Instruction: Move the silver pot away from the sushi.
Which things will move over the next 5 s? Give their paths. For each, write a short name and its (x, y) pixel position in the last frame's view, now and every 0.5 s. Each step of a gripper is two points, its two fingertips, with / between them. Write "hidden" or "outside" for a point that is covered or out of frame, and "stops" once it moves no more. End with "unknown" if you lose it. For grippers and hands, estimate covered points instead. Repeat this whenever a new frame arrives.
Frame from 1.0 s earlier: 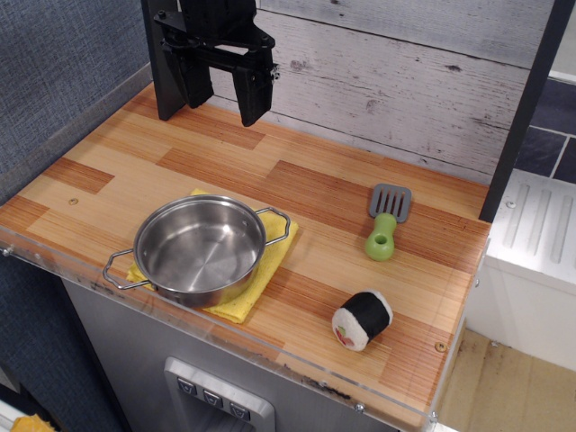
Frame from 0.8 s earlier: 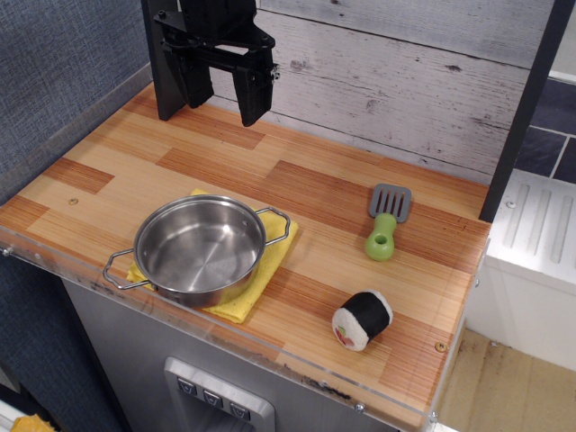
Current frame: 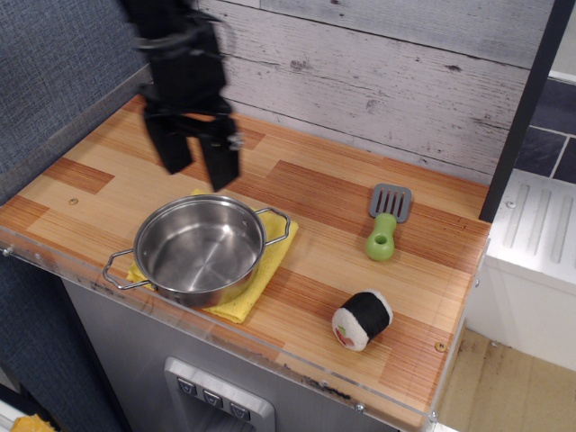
silver pot: (200, 250) (200, 250) (200, 250) (205, 243) (211, 187) (148, 125) (160, 146) (175, 157) stops
black robot gripper: (179, 168)/(223, 185) (148, 193)/(186, 212) (166, 225)/(205, 244) (177, 225)/(188, 232) (165, 183)/(175, 189) (105, 129)/(115, 133) (117, 149)/(127, 155) (125, 144)/(146, 147) (118, 118)/(157, 121) (154, 127)/(209, 127) (179, 118)/(233, 125)

